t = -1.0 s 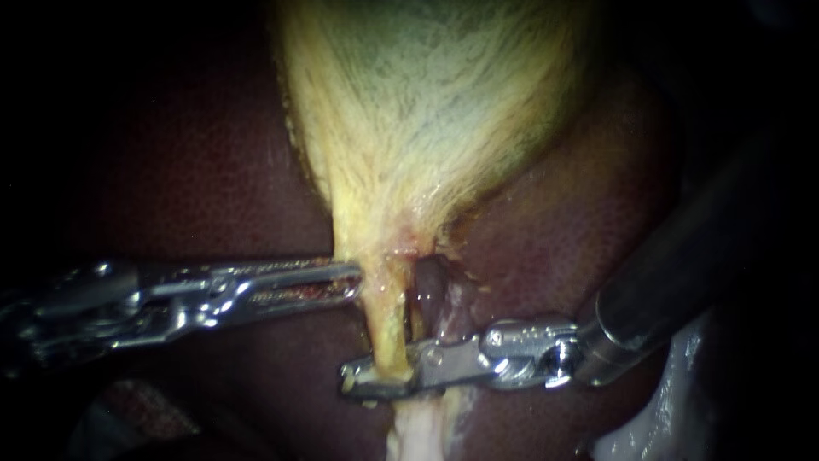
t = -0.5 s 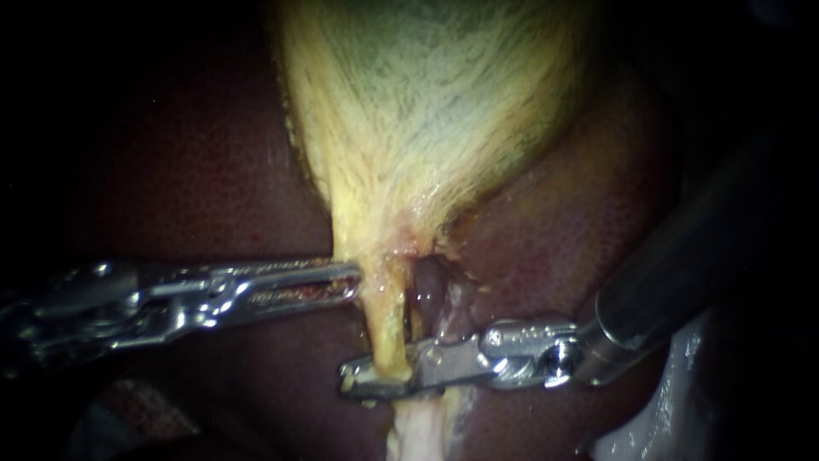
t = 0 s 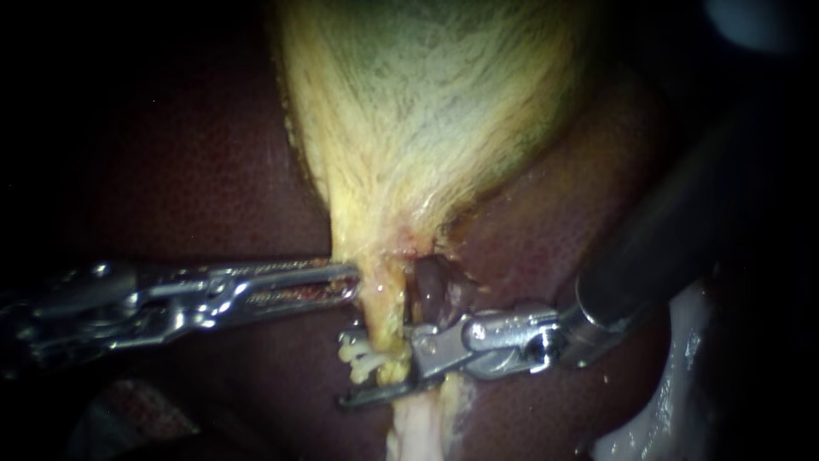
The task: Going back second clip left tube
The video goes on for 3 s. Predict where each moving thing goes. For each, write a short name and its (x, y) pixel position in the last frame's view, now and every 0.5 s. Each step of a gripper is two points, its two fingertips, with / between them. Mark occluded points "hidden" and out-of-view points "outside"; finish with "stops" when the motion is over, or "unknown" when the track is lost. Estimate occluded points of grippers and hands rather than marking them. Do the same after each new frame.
left gripper: (358, 270)/(358, 291) (357, 273)/(357, 292) (353, 271)/(353, 290) (351, 270)/(351, 289) (362, 265)/(362, 283) (383, 261)/(383, 277) (393, 260)/(393, 277)
right gripper: (346, 337)/(339, 403) (362, 311)/(347, 383) (407, 307)/(404, 381) (452, 292)/(458, 368) (483, 270)/(488, 349) stops

